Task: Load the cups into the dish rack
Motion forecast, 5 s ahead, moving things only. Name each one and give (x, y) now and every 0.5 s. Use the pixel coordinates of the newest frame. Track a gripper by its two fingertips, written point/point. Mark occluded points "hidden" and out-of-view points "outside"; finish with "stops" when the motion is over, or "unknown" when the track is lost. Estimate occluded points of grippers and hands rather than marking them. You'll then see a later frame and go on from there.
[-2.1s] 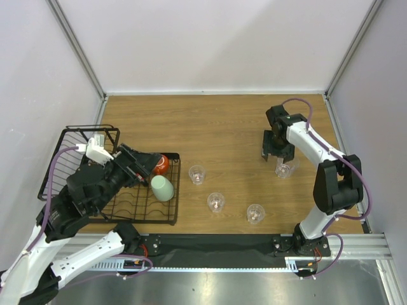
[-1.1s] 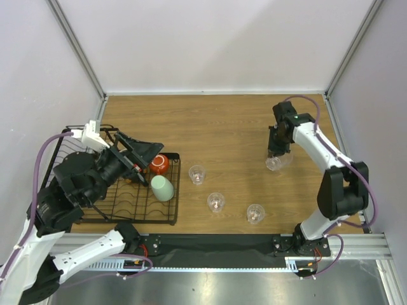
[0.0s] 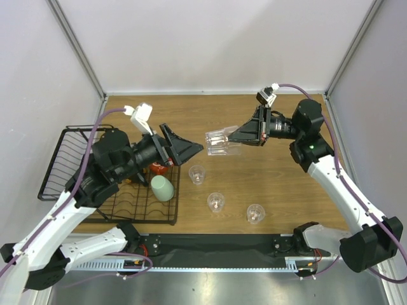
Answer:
large clear glass cup: (223, 141) (214, 147) (213, 149) (213, 151) (205, 150) (167, 167) (149, 173) (142, 176) (138, 180) (136, 184) (138, 189)
robot's left gripper: (187, 146)/(202, 146) (198, 146)/(208, 148) (204, 153)/(215, 156) (204, 155)/(212, 156) (195, 154)/(205, 155) (154, 171)/(171, 169) (136, 177)/(155, 172) (131, 180)/(149, 174) (127, 185)/(144, 179) (126, 188)/(144, 182) (128, 194)/(145, 188)
robot's right gripper: (228, 137)/(228, 138) (220, 143)/(220, 143) (219, 145)/(219, 145) (218, 148)/(218, 148) (217, 145)/(217, 153) (227, 158)/(239, 167) (230, 164)/(243, 173) stops

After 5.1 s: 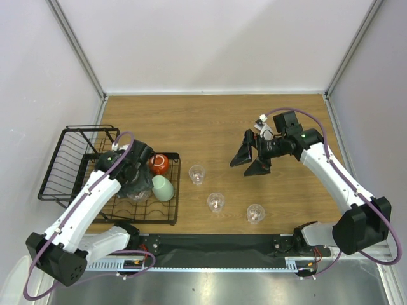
large clear glass cup: (139, 191) (138, 197) (137, 203) (143, 203) stops
robot's left gripper: (128, 195)/(146, 189) (128, 202)/(145, 196) (128, 205)/(145, 200) (133, 205)/(150, 200) (133, 206)/(150, 202) (133, 207)/(150, 202) (130, 209)/(152, 203) (130, 201)/(152, 194) (135, 184)/(158, 175) (140, 187)/(162, 179) (145, 192)/(165, 183)
robot's right gripper: (231, 165)/(244, 174) (232, 167)/(245, 176) (233, 168)/(246, 177) (233, 168)/(246, 177) (232, 169)/(246, 177) (233, 169)/(246, 178) (233, 169)/(246, 177) (232, 171)/(245, 179) (224, 188)/(240, 190) (227, 188)/(244, 189) (209, 171)/(218, 172)

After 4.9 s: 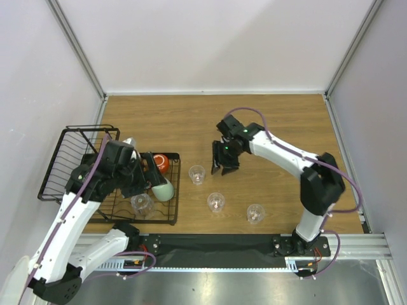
small clear glass cup: (197, 175) (197, 175) (197, 174) (200, 156) (200, 146) (189, 153) (184, 154) (181, 154) (178, 156) (175, 153) (167, 145)
robot's left gripper: (144, 191)/(165, 182) (149, 196)/(168, 187) (161, 188)/(175, 181) (178, 171)/(182, 159) (181, 163)/(177, 150) (181, 161)/(173, 150) (184, 157)/(176, 146) (183, 155)/(176, 146) (180, 157)/(174, 151) (177, 159)/(172, 153) (166, 144)/(172, 139)
robot's right gripper: (212, 173)/(222, 174) (197, 175)/(206, 175) (203, 175)/(204, 175) (212, 147)/(212, 147) (204, 147)/(205, 147) (194, 154)/(195, 154) (188, 155)/(188, 155) (185, 155)/(186, 154) (184, 157)/(184, 157) (184, 164)/(196, 160) (216, 152)/(228, 148)

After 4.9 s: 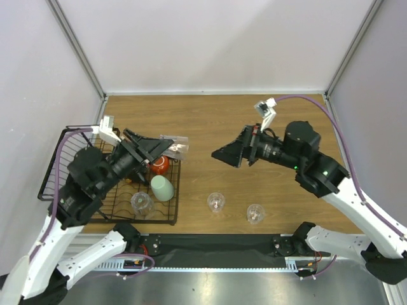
small clear glass cup: (174, 147) (125, 132) (102, 140) (99, 144) hidden (95, 142) (94, 143) (93, 144) (93, 145) (93, 146) hidden
robot's left gripper: (169, 146)/(173, 140) (112, 130)/(125, 124) (84, 140)/(97, 131) (75, 142)/(85, 132) (75, 141)/(85, 132) (81, 153)/(89, 143) (82, 151)/(89, 141) (81, 150)/(88, 139) (84, 156)/(95, 140) (83, 159)/(95, 140) (84, 153)/(94, 130)
robot's right gripper: (212, 153)/(224, 149) (223, 152)/(235, 150) (220, 154)/(233, 153) (234, 144)/(248, 144) (238, 149)/(252, 148) (242, 152)/(257, 150) (239, 146)/(253, 147) (236, 148)/(250, 146) stops

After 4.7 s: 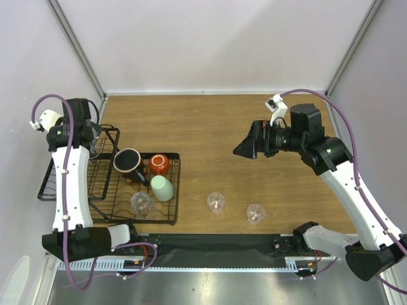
small clear glass cup: (216, 203) (216, 203) (216, 203) (216, 203) (216, 203) (216, 202) (216, 197) (218, 170) (220, 137) (210, 134) (204, 139)
robot's left gripper: (80, 157)/(91, 137) (103, 144)/(112, 124) (145, 161)/(151, 147) (169, 178)/(179, 169) (189, 183)/(202, 173) (190, 176)/(203, 166) (192, 175)/(205, 163) (208, 160)/(216, 145) (207, 150)/(206, 130) (206, 146)/(200, 126) (204, 143)/(199, 127)
robot's right gripper: (234, 151)/(249, 148) (231, 152)/(247, 151) (216, 177)/(233, 176) (220, 190)/(233, 190) (219, 195)/(228, 195) (219, 201)/(226, 201) (223, 198)/(223, 198) (231, 162)/(231, 162) (230, 139)/(230, 139) (220, 133)/(220, 133) (213, 141)/(213, 141)

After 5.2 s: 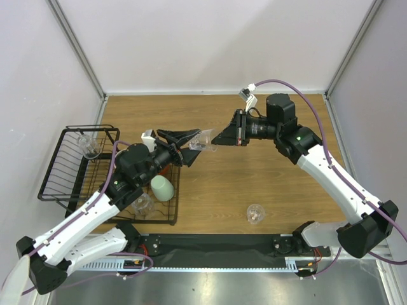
small clear glass cup: (203, 141) (201, 146) (183, 124) (137, 118) hidden hidden hidden hidden hidden hidden hidden
robot's left gripper: (203, 143)/(199, 131) (200, 148)/(199, 136) (177, 122)/(185, 113) (104, 115)/(120, 108) (65, 142)/(80, 132) (69, 166)/(82, 156) (72, 166)/(84, 155) (74, 163)/(85, 152) stops
robot's right gripper: (213, 141)/(213, 141) (213, 142)/(222, 144) (222, 144)/(233, 148) (223, 146)/(233, 150) (223, 147)/(234, 151) (225, 147)/(236, 151) (226, 149)/(237, 153) (224, 150)/(236, 152) stops

